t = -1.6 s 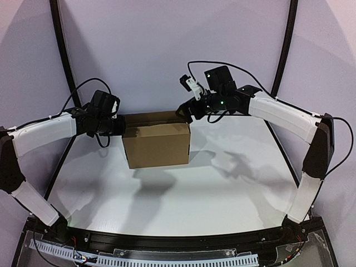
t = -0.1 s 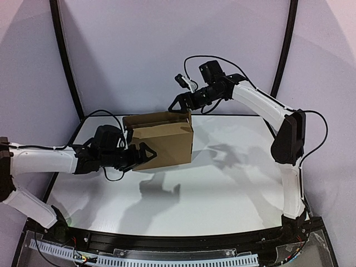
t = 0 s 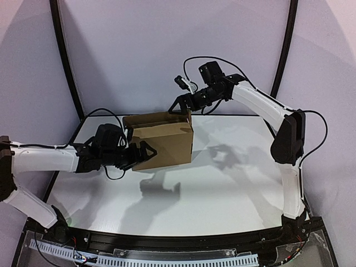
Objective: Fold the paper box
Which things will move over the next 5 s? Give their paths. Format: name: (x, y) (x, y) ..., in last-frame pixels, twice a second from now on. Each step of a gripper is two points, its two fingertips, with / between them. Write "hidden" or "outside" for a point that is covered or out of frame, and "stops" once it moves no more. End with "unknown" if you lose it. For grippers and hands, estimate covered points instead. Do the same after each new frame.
brown cardboard box: (159, 141) (161, 144) (164, 146) (162, 149) (161, 151) stops
left gripper: (157, 153)/(133, 145) (151, 139)/(134, 131) (148, 129)/(136, 121) (157, 135)/(144, 142) (158, 137)/(148, 147) (158, 138)/(150, 146) (157, 138)/(150, 145) (153, 136)/(147, 143) (132, 130)/(126, 136) (129, 115)/(121, 120) (136, 116)/(126, 117)
right gripper: (169, 112)/(185, 114) (170, 121)/(188, 122) (169, 133)/(189, 133) (164, 137)/(186, 138) (159, 142)/(178, 144) (155, 144)/(173, 146) (153, 144)/(171, 145) (155, 144)/(174, 144) (175, 147)/(195, 152) (176, 158)/(196, 168) (165, 174)/(180, 188)

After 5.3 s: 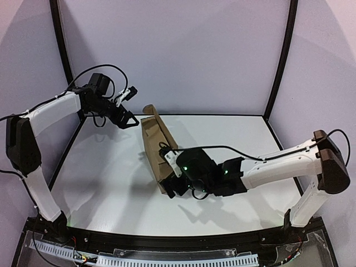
brown cardboard box: (161, 151) (161, 146) (161, 143) (161, 143) (158, 140) (158, 137) stops
left gripper: (139, 123)/(128, 122) (138, 121)/(128, 119) (135, 116)/(127, 116) (132, 110)/(124, 113) (131, 110)/(123, 115) (129, 111)/(121, 116) (124, 116)/(118, 118) (121, 124)/(119, 120) (123, 125)/(121, 120) (122, 124)/(122, 119) (125, 122)/(125, 116)
right gripper: (160, 182)/(171, 198) (178, 166)/(185, 181) (182, 162)/(190, 177) (173, 169)/(186, 183) (173, 160)/(181, 175) (184, 141)/(190, 156) (191, 134)/(200, 147) (189, 112)/(198, 118) (189, 113)/(196, 120) (189, 110)/(195, 115) (187, 110)/(192, 115)

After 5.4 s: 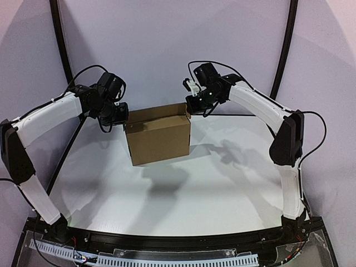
brown cardboard box: (158, 136) (157, 135) (157, 136) (157, 136) (157, 137) (158, 138) (158, 139) (159, 140) (155, 145) stops
left gripper: (127, 121)/(127, 115) (128, 119)/(128, 113) (129, 120)/(128, 114) (130, 123)/(129, 118) (130, 126)/(129, 120) (130, 130)/(129, 125) (131, 135)/(129, 130) (132, 137)/(130, 132) (138, 137)/(126, 136) (126, 139)/(112, 138) (120, 126)/(106, 128)
right gripper: (186, 110)/(191, 115) (185, 110)/(189, 115) (185, 111)/(188, 116) (186, 113)/(188, 118) (185, 115)/(188, 120) (186, 117)/(189, 123) (186, 117)/(189, 126) (187, 118)/(191, 130) (183, 122)/(188, 133) (177, 125)/(186, 135) (173, 130)/(185, 139)

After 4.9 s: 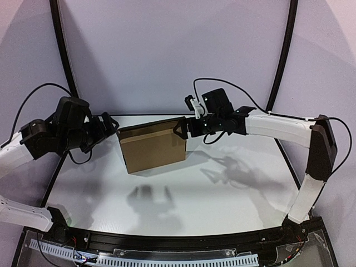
left gripper: (119, 126)/(105, 127) (122, 128)/(110, 131) (125, 130)/(115, 135) (127, 132)/(121, 139) (127, 132)/(121, 139) (123, 128)/(115, 137) (124, 132)/(117, 138) (125, 130)/(119, 134) (122, 126)/(116, 130) (125, 127)/(119, 131) (125, 128)/(119, 132)
right gripper: (173, 130)/(185, 140) (173, 127)/(184, 135) (173, 124)/(184, 131) (174, 121)/(183, 127) (175, 122)/(184, 127) stops

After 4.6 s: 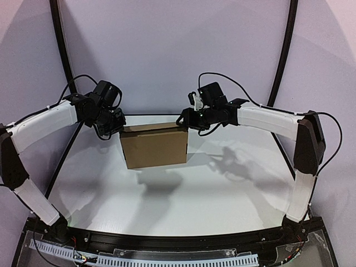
left gripper: (125, 127)/(120, 131) (125, 128)/(119, 132) (123, 130)/(118, 134) (120, 131)/(114, 134) (117, 132)/(111, 135) (120, 130)/(114, 133) (122, 130)/(117, 135) stops

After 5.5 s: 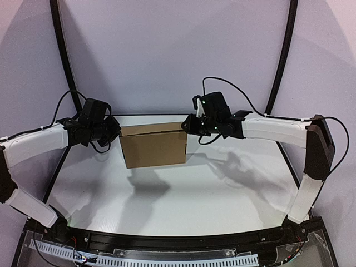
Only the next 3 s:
brown cardboard box: (154, 145) (154, 145) (154, 145) (154, 145) (154, 150) (156, 169) (156, 176)
left gripper: (121, 130)/(118, 135) (121, 130)/(118, 135) (121, 130)/(118, 135) (121, 130)/(118, 136) (120, 139)/(116, 144) (117, 161)/(107, 168) (102, 146)/(92, 148)
right gripper: (181, 126)/(187, 133) (181, 120)/(187, 125) (185, 124)/(190, 127) (183, 128)/(187, 130) (186, 139)/(190, 141) (195, 171)/(203, 175) (212, 142)/(221, 151)

